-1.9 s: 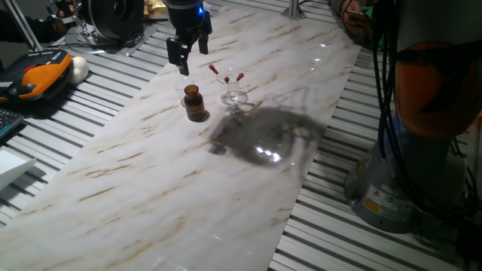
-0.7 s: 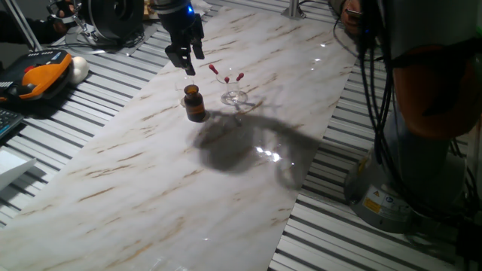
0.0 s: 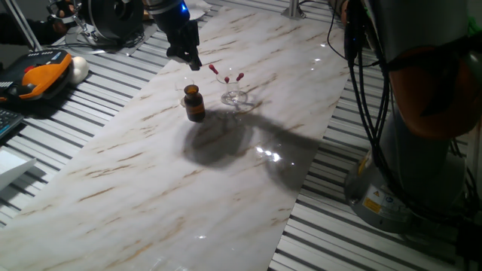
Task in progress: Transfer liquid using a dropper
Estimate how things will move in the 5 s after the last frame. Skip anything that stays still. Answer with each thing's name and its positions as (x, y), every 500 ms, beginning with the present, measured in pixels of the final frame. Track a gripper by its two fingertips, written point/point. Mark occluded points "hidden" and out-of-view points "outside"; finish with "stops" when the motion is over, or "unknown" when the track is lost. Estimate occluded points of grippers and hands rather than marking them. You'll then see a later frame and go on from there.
smartphone with green screen: hidden hidden hidden (358, 12) (360, 13) (360, 13) (359, 12) (359, 12) (358, 11) (354, 23) (349, 32)
gripper: (196, 68)/(198, 64) (197, 66)/(197, 66) (197, 66)/(197, 66) (197, 66)/(197, 66) (196, 66)/(196, 66) (196, 67)/(197, 65) (199, 74)/(203, 66) (198, 75)/(202, 67) (198, 75)/(203, 67) (202, 77)/(208, 69) (211, 79)/(216, 71)

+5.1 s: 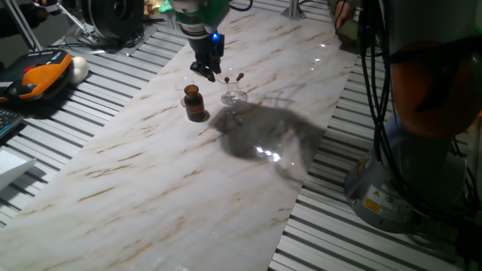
smartphone with green screen: (349, 33) (346, 37) (345, 37) (343, 41) stops
gripper: (213, 79)/(218, 72) (212, 81)/(219, 69) (213, 79)/(218, 71) (215, 82)/(223, 69) (220, 85)/(226, 72) (222, 84)/(227, 75) (223, 85)/(227, 77) stops

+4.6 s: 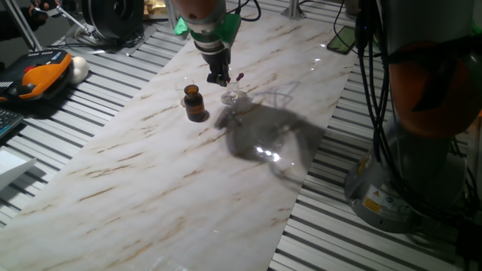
gripper: (223, 85)/(225, 78) (223, 82)/(224, 79) (222, 79)/(223, 77) (219, 79)/(222, 72) (220, 76)/(223, 68) (216, 74)/(219, 66) (215, 74)/(219, 66) (219, 77)/(223, 70) (225, 80)/(228, 73) (227, 83)/(231, 75) (229, 84)/(232, 76)

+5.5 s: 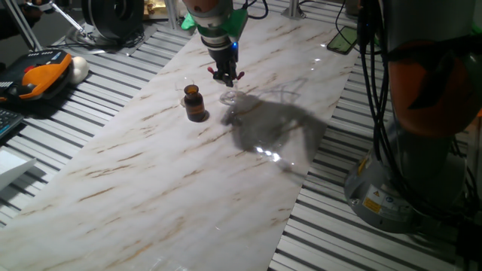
glass dropper with red bulb: (231, 86) (230, 85) (228, 82) (225, 77) (224, 71) stops
gripper: (229, 85)/(233, 77) (229, 81)/(230, 78) (227, 77)/(228, 74) (223, 70)/(224, 67) (221, 64)/(222, 62) stops

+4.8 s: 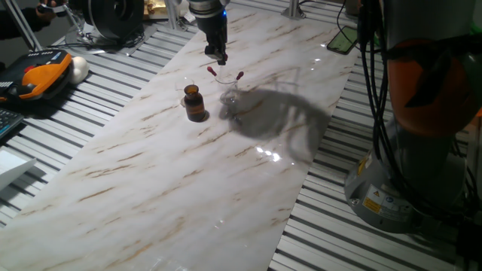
glass dropper with red bulb: (224, 69) (221, 67) (217, 63) (211, 57) (204, 56) (200, 62) (197, 68) (196, 78) (194, 85) (193, 88) (193, 90)
gripper: (222, 63)/(223, 60) (222, 63)/(223, 60) (214, 57)/(215, 55) (210, 48)/(212, 46) (201, 51)/(203, 48) (198, 55)/(199, 53) (196, 60)/(198, 58) (196, 72)/(198, 70) (193, 79)/(195, 76) (192, 81)/(194, 78) (191, 84)/(193, 81)

